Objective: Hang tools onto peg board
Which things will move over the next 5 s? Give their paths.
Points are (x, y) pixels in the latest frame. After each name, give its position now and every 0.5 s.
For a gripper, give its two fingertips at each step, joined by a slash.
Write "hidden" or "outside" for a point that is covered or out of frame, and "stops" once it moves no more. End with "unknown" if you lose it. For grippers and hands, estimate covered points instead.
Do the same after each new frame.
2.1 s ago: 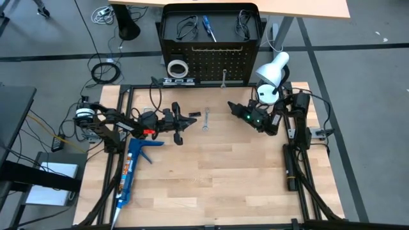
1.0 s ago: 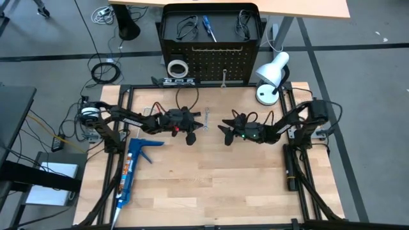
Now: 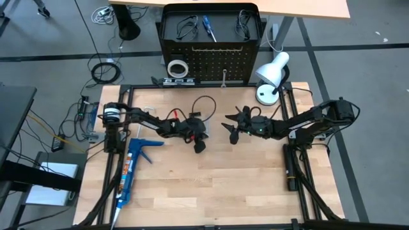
silver combination wrench: (207, 127) (209, 133) (211, 140) stops
robot's left gripper: (207, 139)/(207, 139) (210, 153)/(210, 153) (215, 137)/(215, 137) (216, 131)/(216, 131) (217, 133)/(217, 133) (218, 133)/(218, 133) (218, 131)/(218, 131) (218, 133)/(218, 133) stops
robot's right gripper: (221, 123)/(225, 116) (221, 124)/(225, 117) (224, 132)/(226, 124) (225, 131)/(228, 123) (224, 133)/(227, 125) (225, 140)/(227, 131) (225, 138)/(227, 130) (225, 139)/(228, 131) (225, 153)/(225, 145) (213, 154)/(214, 146) (211, 157)/(212, 149)

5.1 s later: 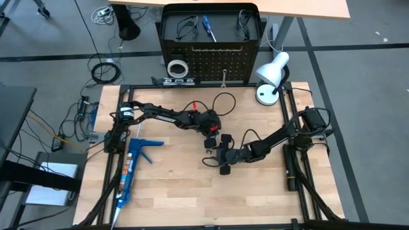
robot's left gripper: (217, 134)/(217, 134) (218, 134)/(218, 134) (218, 135)/(218, 135) (218, 135)/(218, 135) (219, 140)/(219, 140) (221, 138)/(221, 138) (217, 141)/(217, 141) (213, 144)/(213, 144) (203, 145)/(203, 146) (201, 149)/(199, 154) (206, 152)/(203, 159)
robot's right gripper: (211, 157)/(212, 149) (213, 156)/(212, 149) (211, 153)/(210, 148) (215, 146)/(215, 146) (222, 142)/(223, 139) (222, 146)/(222, 144) (221, 140)/(221, 140) stops

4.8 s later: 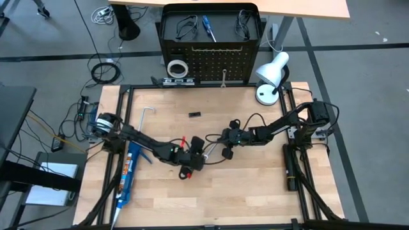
silver combination wrench: (212, 149) (212, 149) (213, 148) (217, 144) (219, 134) (223, 128) (228, 121) (229, 119) stops
robot's left gripper: (205, 151)/(202, 158) (208, 152)/(205, 157) (209, 151)/(208, 152) (211, 151)/(211, 152) (216, 136)/(216, 136) (221, 126)/(221, 126) (224, 126)/(224, 126) (224, 123)/(224, 123) stops
robot's right gripper: (220, 142)/(220, 141) (219, 142)/(219, 142) (219, 141)/(219, 141) (222, 136)/(223, 132) (234, 131)/(236, 127) (234, 132)/(235, 130) (231, 124)/(232, 123) (227, 122)/(228, 121) (221, 121)/(222, 120) (222, 119)/(223, 119) (223, 118)/(223, 117)

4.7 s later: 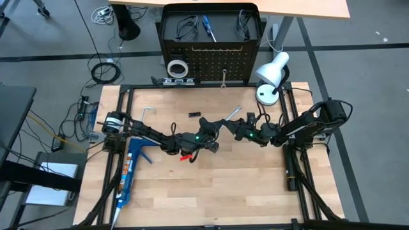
silver combination wrench: (229, 118) (229, 118) (229, 118) (228, 118) (228, 118) (227, 118) (231, 115) (234, 117) (233, 129) (231, 136) (229, 136)
robot's left gripper: (223, 122)/(223, 123) (222, 123)/(223, 123) (222, 122)/(222, 123) (220, 122)/(221, 125) (218, 126)/(220, 132) (214, 130)/(218, 137) (218, 131)/(221, 139) (220, 132)/(223, 140) (224, 132)/(225, 140) (230, 132)/(230, 140) (231, 134)/(231, 134)
robot's right gripper: (222, 119)/(223, 118) (223, 117)/(223, 117) (224, 117)/(224, 117) (223, 117)/(223, 117) (222, 117)/(222, 117) (221, 120)/(221, 119) (225, 116)/(225, 116) (230, 116)/(230, 115) (232, 137)/(232, 136) (227, 140)/(227, 139) (225, 142)/(225, 141)

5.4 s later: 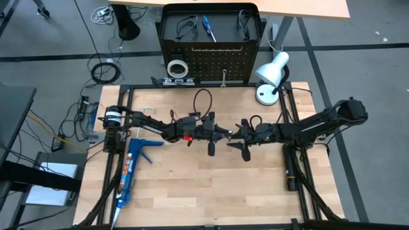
silver combination wrench: (229, 137) (231, 135) (231, 134) (231, 133) (233, 125) (234, 116) (234, 107) (227, 111) (215, 128) (212, 130) (212, 131)
robot's left gripper: (232, 133)/(232, 134) (232, 131)/(232, 131) (232, 129)/(232, 130) (232, 126)/(232, 131) (225, 121)/(226, 131) (210, 119)/(212, 126) (203, 113)/(205, 120) (202, 117)/(203, 124) (211, 123)/(211, 130) (212, 123)/(212, 130) (212, 121)/(212, 126)
robot's right gripper: (227, 145)/(228, 139) (229, 145)/(229, 139) (229, 143)/(229, 142) (228, 140)/(228, 139) (230, 138)/(230, 137) (231, 128)/(232, 127) (229, 117)/(229, 116) (221, 122)/(222, 122) (212, 139)/(212, 138) (210, 141)/(210, 140) (210, 142)/(210, 142)

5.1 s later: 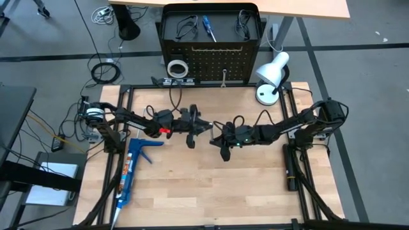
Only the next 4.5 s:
silver combination wrench: (212, 132) (210, 131) (208, 130) (208, 130) (208, 130) (214, 122) (226, 110) (237, 98) (238, 90) (239, 85)
robot's left gripper: (212, 124)/(212, 126) (207, 122)/(207, 123) (205, 122)/(205, 123) (205, 124)/(205, 124) (205, 124)/(205, 124) (205, 115)/(206, 124) (203, 110)/(204, 117) stops
robot's right gripper: (210, 143)/(210, 142) (209, 142)/(211, 136) (212, 138)/(214, 133) (210, 139)/(211, 134) (210, 137)/(210, 136) (215, 133)/(215, 132) (225, 119)/(225, 119) (234, 107)/(235, 107) (235, 99)/(235, 99) (235, 93)/(236, 93)

